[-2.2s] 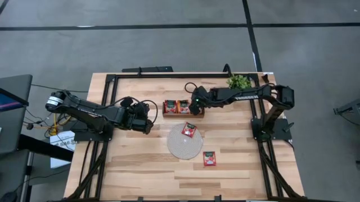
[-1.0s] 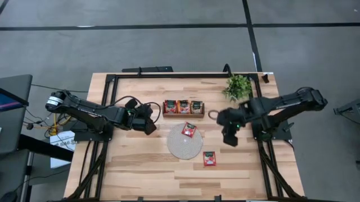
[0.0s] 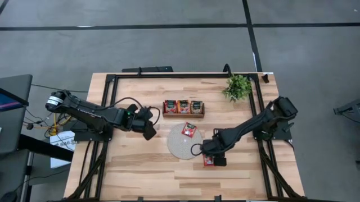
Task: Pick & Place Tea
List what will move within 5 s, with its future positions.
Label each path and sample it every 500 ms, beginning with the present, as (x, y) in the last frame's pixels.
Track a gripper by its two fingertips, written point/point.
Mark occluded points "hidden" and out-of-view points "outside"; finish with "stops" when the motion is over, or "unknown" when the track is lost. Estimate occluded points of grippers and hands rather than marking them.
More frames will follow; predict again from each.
red tea packet: (209, 159) (209, 159) (210, 159) (210, 158) (209, 158) (209, 156) (208, 155) (199, 147) (190, 138) (183, 131) (181, 130)
robot's left gripper: (148, 118)/(151, 122) (148, 119)/(151, 123) (148, 119)/(151, 123) (148, 119)/(151, 123) (148, 119)/(151, 122) (148, 119)/(151, 122) (151, 119)/(153, 123) (154, 121)/(157, 125) (163, 123)/(164, 127) (173, 123)/(174, 127) (174, 122)/(175, 126)
robot's right gripper: (216, 152)/(216, 147) (213, 153)/(213, 148) (215, 155)/(214, 150) (217, 157)/(216, 151) (214, 156)/(214, 151) (214, 154)/(214, 151) (212, 150)/(212, 150) (209, 148)/(209, 148) (197, 139)/(197, 139) (188, 128)/(188, 128) (185, 127)/(185, 127)

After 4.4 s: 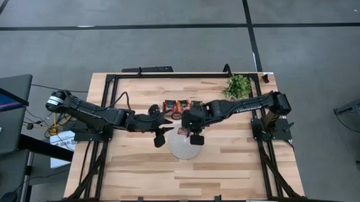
red tea packet: (183, 131) (181, 130) (179, 129) (177, 128) (176, 124) (172, 115) (170, 108) stops
robot's left gripper: (173, 123)/(174, 127) (174, 121)/(175, 125) (175, 122)/(177, 126) (177, 122)/(178, 125) (178, 124)/(178, 124) (173, 117)/(173, 117) (171, 108)/(171, 108) (170, 102)/(170, 102) stops
robot's right gripper: (190, 129)/(190, 129) (185, 127)/(185, 127) (184, 126)/(184, 126) (184, 126)/(184, 126) (184, 126)/(184, 126) (194, 127)/(194, 124) (207, 126)/(207, 123) (216, 118)/(217, 116) stops

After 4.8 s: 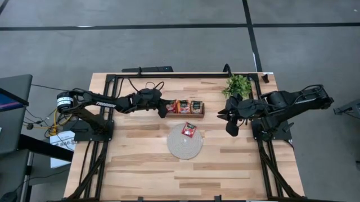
robot's left gripper: (170, 102)/(170, 102) (169, 101)/(171, 102) (172, 108)/(173, 110) (175, 119)/(176, 122) (163, 111)/(165, 114) (140, 99)/(143, 102) stops
robot's right gripper: (218, 116)/(218, 114) (218, 116)/(218, 114) (218, 116)/(218, 114) (217, 121)/(218, 119) (205, 135)/(205, 133) (191, 135)/(191, 132) (192, 130)/(194, 125) (194, 128)/(197, 122) (194, 129)/(197, 124) (194, 127)/(197, 122) (193, 130)/(196, 125)

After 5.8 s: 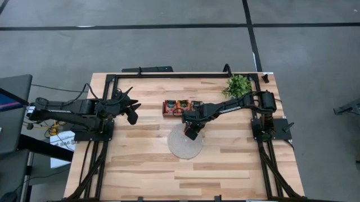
red tea packet: (189, 128) (190, 128) (183, 123) (178, 119) (177, 119) (176, 118) (175, 117) (174, 115) (172, 112) (168, 112) (169, 110)
robot's left gripper: (139, 101)/(141, 104) (140, 101)/(142, 104) (149, 110)/(151, 113) (165, 113)/(166, 115) (171, 114)/(171, 115) (174, 111)/(175, 113) (174, 112)/(175, 113) (175, 110)/(175, 111) (173, 108)/(173, 108) (170, 109)/(170, 109) (166, 102)/(166, 102)
robot's right gripper: (195, 128)/(195, 127) (195, 126)/(195, 126) (188, 121)/(188, 121) (183, 117)/(183, 117) (182, 117)/(182, 117) (182, 117)/(182, 117) (181, 115)/(181, 115) (180, 114)/(180, 114) (185, 116)/(185, 115) (198, 114)/(199, 111) (208, 114)/(209, 111)

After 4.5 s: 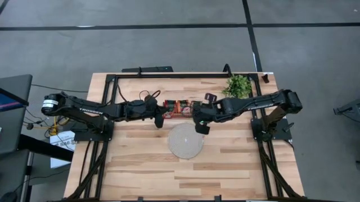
robot's left gripper: (170, 109)/(170, 109) (166, 102)/(166, 102) (171, 101)/(171, 101) (172, 100)/(172, 100) (171, 101)/(171, 101) (170, 100)/(170, 100) (170, 99)/(170, 99) (170, 99)/(170, 99) (170, 100)/(170, 100) (170, 99)/(171, 101) (169, 96)/(171, 99)
robot's right gripper: (198, 114)/(199, 111) (208, 114)/(209, 111) stops

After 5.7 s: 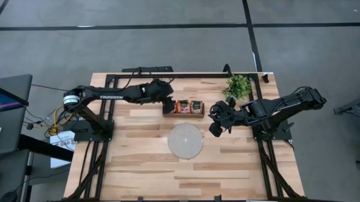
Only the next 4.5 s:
robot's left gripper: (171, 93)/(173, 97) (171, 98)/(173, 102) (169, 99)/(172, 102) (168, 101)/(171, 104) (168, 103)/(170, 106) (168, 104)/(170, 108) (167, 107)/(169, 110) (168, 99)/(170, 102) (168, 103)/(170, 106) (170, 98)/(172, 101)

